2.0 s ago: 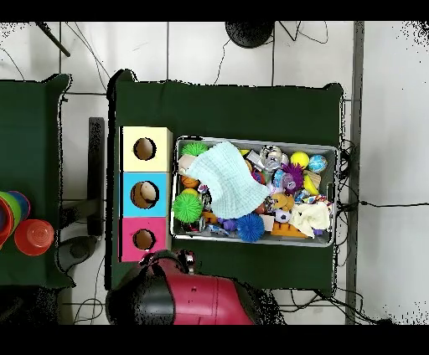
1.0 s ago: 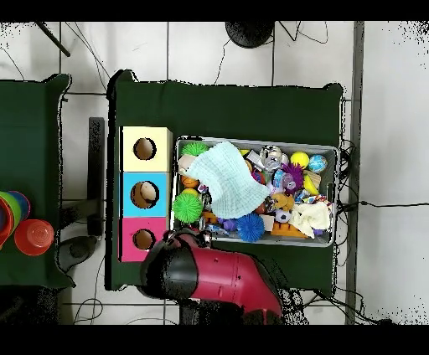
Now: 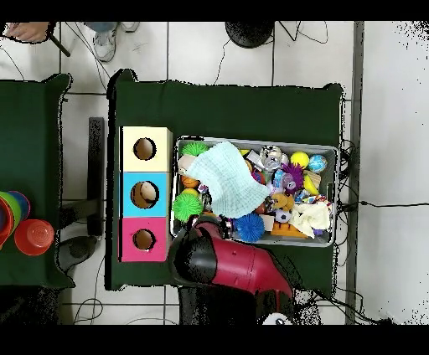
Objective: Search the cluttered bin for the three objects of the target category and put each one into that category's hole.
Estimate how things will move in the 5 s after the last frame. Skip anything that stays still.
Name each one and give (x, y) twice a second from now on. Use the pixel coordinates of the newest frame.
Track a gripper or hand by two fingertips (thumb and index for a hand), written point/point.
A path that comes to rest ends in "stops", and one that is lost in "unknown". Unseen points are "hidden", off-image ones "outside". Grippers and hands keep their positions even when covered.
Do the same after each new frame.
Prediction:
light blue cloth: (227, 181) (227, 181) (228, 179) (231, 176) (231, 175) (232, 175) (233, 175) (233, 175) (233, 175) (233, 173) (233, 171)
orange cup: (3, 220) (3, 220) (3, 220) (3, 220) (3, 220) (3, 218) (1, 220) hidden (3, 144) hidden (3, 144)
human hand: (5, 34)/(13, 39) (1, 111)/(8, 125) (0, 183)/(25, 203) (0, 198)/(19, 218) (5, 213)/(21, 223) (10, 215)/(15, 225) (1, 205)/(5, 219) (1, 183)/(3, 194) (3, 212)/(17, 231) outside (0, 241)/(0, 253)
gripper: (209, 215)/(223, 216) (210, 208)/(224, 208) (215, 196)/(228, 197) (221, 187)/(233, 187) (221, 185)/(233, 186) (220, 183)/(232, 184) (220, 182)/(232, 183) (222, 183)/(222, 183) (224, 183)/(224, 183) (232, 175)/(232, 175) (238, 175)/(238, 175)

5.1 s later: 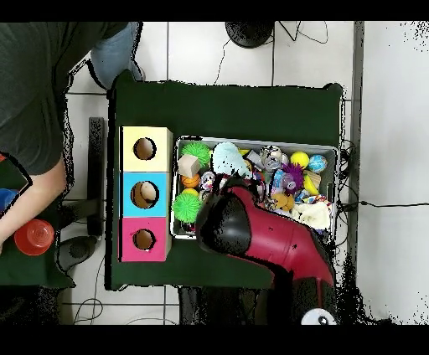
light blue cloth: (233, 171) (237, 179) (229, 198) (255, 191) (279, 189) (292, 185) (292, 188) (287, 186) stops
translucent red cup: (34, 237) (34, 237) (34, 237) (34, 237) (34, 237) (31, 239) (21, 242) (2, 234) stops
blue cup: (11, 208) (11, 208) (11, 208) (9, 210) (1, 216) hidden hidden hidden hidden hidden hidden
magenta cup: (14, 208) (14, 208) (14, 208) (13, 210) (6, 221) (3, 224) (1, 214) hidden hidden hidden hidden
human hand: (0, 241)/(0, 253) outside (0, 220)/(2, 233) (0, 188)/(3, 195) (0, 190)/(8, 201) (0, 208)/(6, 227) (1, 230)/(12, 240) (0, 224)/(1, 235) (0, 218)/(0, 229) (0, 221)/(0, 235) (1, 161)/(1, 195)
gripper: (243, 174)/(243, 174) (247, 183)/(247, 183) (238, 211)/(238, 211) (267, 206)/(267, 206) (303, 193)/(303, 193) (315, 196)/(315, 196) (308, 194)/(308, 194) (294, 191)/(311, 195) (294, 192)/(310, 196) (264, 192)/(280, 193) (220, 193)/(236, 193)

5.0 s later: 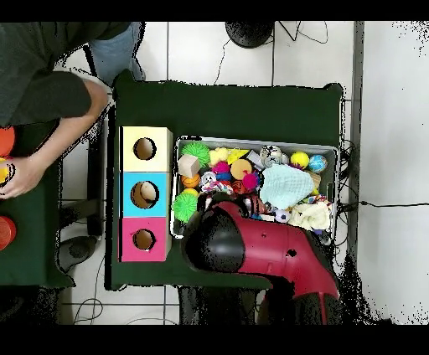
human hand: (1, 161)/(0, 196) (3, 155)/(7, 186) (3, 155)/(7, 184) (3, 155)/(7, 183) (3, 155)/(7, 183) (3, 155)/(7, 183) (3, 155)/(7, 183) (0, 150)/(7, 185) (0, 140)/(0, 161) (0, 134)/(0, 154) (0, 133)/(0, 161)
gripper: (221, 193)/(237, 192) (214, 199)/(229, 198) (214, 197)/(228, 196) (208, 194)/(222, 194) (208, 189)/(222, 189) (211, 189)/(224, 189) (208, 194)/(220, 194) (209, 196)/(221, 195) (211, 193)/(221, 193) (219, 193)/(219, 193) (222, 188)/(222, 188)

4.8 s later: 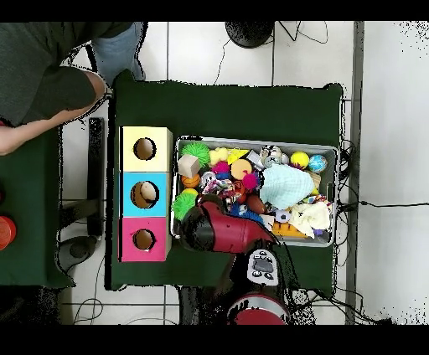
multicoloured spotted cloth: (219, 193) (220, 182) (202, 180) (179, 176) (155, 176) (145, 180) (144, 182) (137, 179) (126, 170) (121, 143) (127, 124)
red and yellow cup stack: hidden (1, 148) (2, 147) (3, 147) (3, 135) (15, 85) hidden hidden hidden hidden hidden
human hand: (0, 133)/(0, 154) (0, 134)/(0, 168) (0, 135)/(0, 165) (0, 134)/(0, 163) (0, 119)/(0, 152) (8, 69)/(17, 101) outside outside outside outside outside
gripper: (220, 192)/(220, 192) (221, 183)/(221, 183) (203, 181)/(203, 181) (179, 178)/(179, 178) (149, 176)/(149, 176) (140, 178)/(140, 178) (144, 179)/(144, 179) (142, 174)/(142, 174) (119, 172)/(119, 172) (116, 146)/(116, 146) (124, 122)/(124, 122)

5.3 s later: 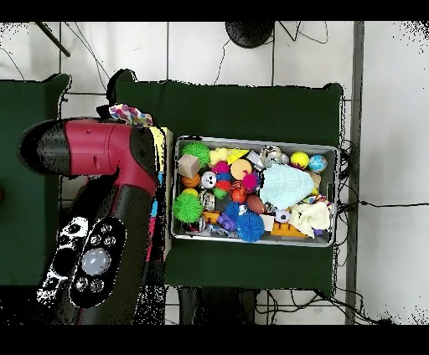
multicoloured spotted cloth: (131, 125) (136, 132) (137, 134) (136, 134) (140, 137) (146, 140) (149, 142) (151, 144) (152, 143) (150, 143) hidden
gripper: (130, 126)/(130, 126) (136, 134)/(136, 134) (136, 138)/(136, 138) (133, 133)/(133, 133) (139, 136)/(139, 136) (146, 141)/(146, 141) (150, 143)/(150, 143) (153, 144)/(153, 144) (154, 144)/(154, 144) (152, 144)/(152, 144) (145, 153)/(145, 153)

